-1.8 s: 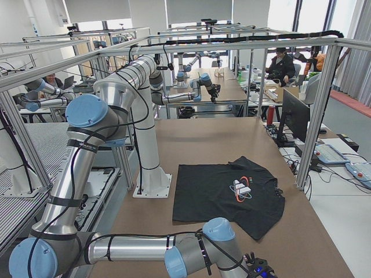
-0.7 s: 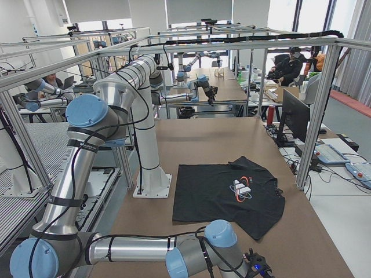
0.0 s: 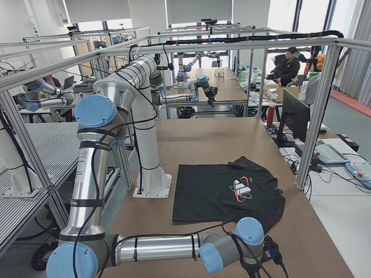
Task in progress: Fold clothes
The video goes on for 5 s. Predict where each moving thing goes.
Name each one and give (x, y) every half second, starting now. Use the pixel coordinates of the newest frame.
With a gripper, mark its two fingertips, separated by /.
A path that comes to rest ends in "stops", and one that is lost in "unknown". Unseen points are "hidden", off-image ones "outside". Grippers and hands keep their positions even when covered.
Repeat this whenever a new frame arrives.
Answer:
left gripper: (211, 107)/(213, 106) (211, 107)/(213, 106) (211, 107)/(213, 106) (211, 107)/(213, 106) (211, 107)/(213, 106) (211, 107)/(213, 106) (211, 107)/(213, 106) (212, 107)/(214, 106) (213, 109)/(216, 109) (216, 113)/(218, 112) (219, 118)/(221, 117)
right gripper: outside outside (261, 248)/(266, 248) (259, 248)/(263, 248) (256, 248)/(260, 248) (255, 238)/(258, 238) (252, 225)/(255, 225) (246, 206)/(248, 206) (242, 202)/(243, 201) (238, 201)/(240, 201) (235, 201)/(236, 200)

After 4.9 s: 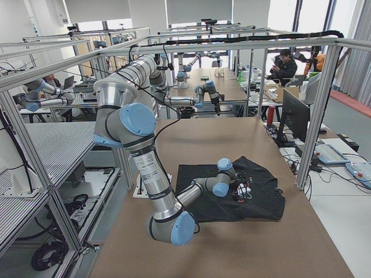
left gripper: (217, 115)/(220, 115) (227, 130)/(229, 129) (236, 143)/(237, 142) (237, 148)/(239, 147) (239, 152)/(241, 151) (241, 157)/(242, 156) (242, 163)/(243, 162) (243, 168)/(244, 168) (237, 167)/(239, 166) (232, 166)/(234, 165) (223, 163)/(225, 162)
right gripper: (235, 200)/(237, 200) (234, 202)/(236, 201) (233, 203)/(235, 202) (233, 203)/(235, 202) (233, 203)/(235, 202) (233, 203)/(235, 202) (233, 206)/(235, 204) (232, 209)/(235, 206) (229, 209)/(231, 206) (225, 209)/(228, 206) (212, 211)/(215, 208)

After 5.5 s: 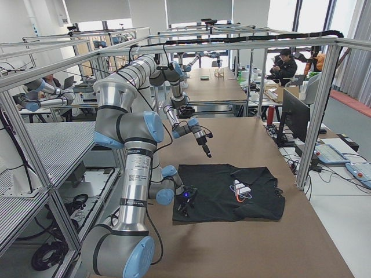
left gripper: (209, 158)/(211, 156) (207, 159)/(209, 157) (206, 159)/(208, 158) (206, 159)/(208, 158) (206, 159)/(208, 158) (195, 160)/(197, 158) (184, 161)/(185, 159) (181, 163)/(183, 161) (179, 165)/(181, 163) stops
right gripper: (185, 218)/(188, 215) (174, 221)/(177, 218) (172, 221)/(175, 218) (172, 220)/(174, 218) (172, 219)/(174, 218) (172, 216)/(174, 215) (172, 214)/(174, 213) stops

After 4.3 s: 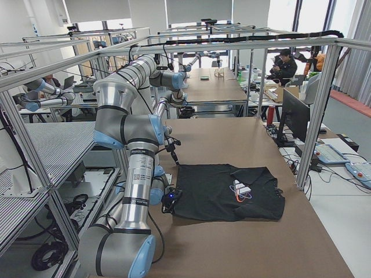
black printed T-shirt: (228, 192) (228, 192) (228, 192) (230, 192) (233, 192) (236, 192) (242, 191) (248, 191) (250, 191) stops
left gripper: (177, 166)/(179, 164) (178, 164)/(180, 163) (179, 163)/(180, 162) (184, 161)/(185, 160) (191, 158)/(192, 157) (200, 155)/(201, 155) (213, 153)/(214, 152) (225, 150)/(227, 150) (236, 151)/(237, 150) (244, 152)/(245, 151) (247, 153)/(249, 152)
right gripper: (172, 214)/(174, 213) (172, 214)/(174, 212) (172, 213)/(174, 212) (181, 209)/(183, 208) (195, 204)/(197, 203) (211, 200)/(213, 199) (231, 200)/(233, 198) (251, 199)/(252, 198) (264, 201)/(266, 200) (272, 203)/(274, 202) (273, 205)/(276, 204)

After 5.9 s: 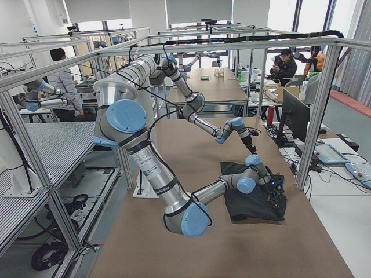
black printed T-shirt: (253, 191) (253, 191) (253, 191) (253, 191) (248, 192) (243, 193) (222, 195) (208, 197) (200, 198) stops
left gripper: (254, 156)/(257, 155) (254, 155)/(257, 154) (255, 155)/(258, 153) (255, 154)/(259, 153) (255, 154)/(259, 153) (255, 155)/(259, 153) (255, 155)/(259, 153) (254, 154)/(258, 153) (247, 155)/(251, 154) (229, 159)/(233, 158) (222, 161)/(226, 161)
right gripper: (275, 209)/(279, 206) (257, 213)/(261, 211) (240, 218)/(243, 216) (224, 221)/(227, 220) (217, 213)/(219, 212) (209, 205)/(211, 204) (196, 190)/(197, 189) (190, 185)/(191, 184) (188, 185)/(190, 184) (191, 186)/(192, 185) (191, 188)/(193, 187)

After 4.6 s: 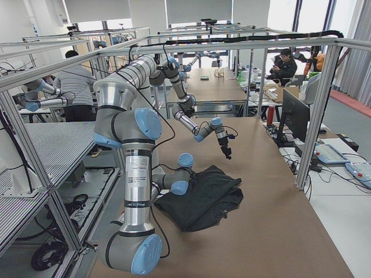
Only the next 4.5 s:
black printed T-shirt: (200, 198) (200, 198) (200, 198) (200, 198) (201, 198) (206, 195) (212, 192) (217, 191) (222, 191) (227, 191)
left gripper: (227, 159)/(231, 159) (222, 161)/(225, 161) (216, 163)/(220, 163) (211, 165)/(215, 165) (211, 167)/(213, 167) (222, 165)/(224, 165) (234, 164)/(236, 163) (242, 164)/(245, 164) (248, 164)/(254, 165) (255, 165)/(262, 166)

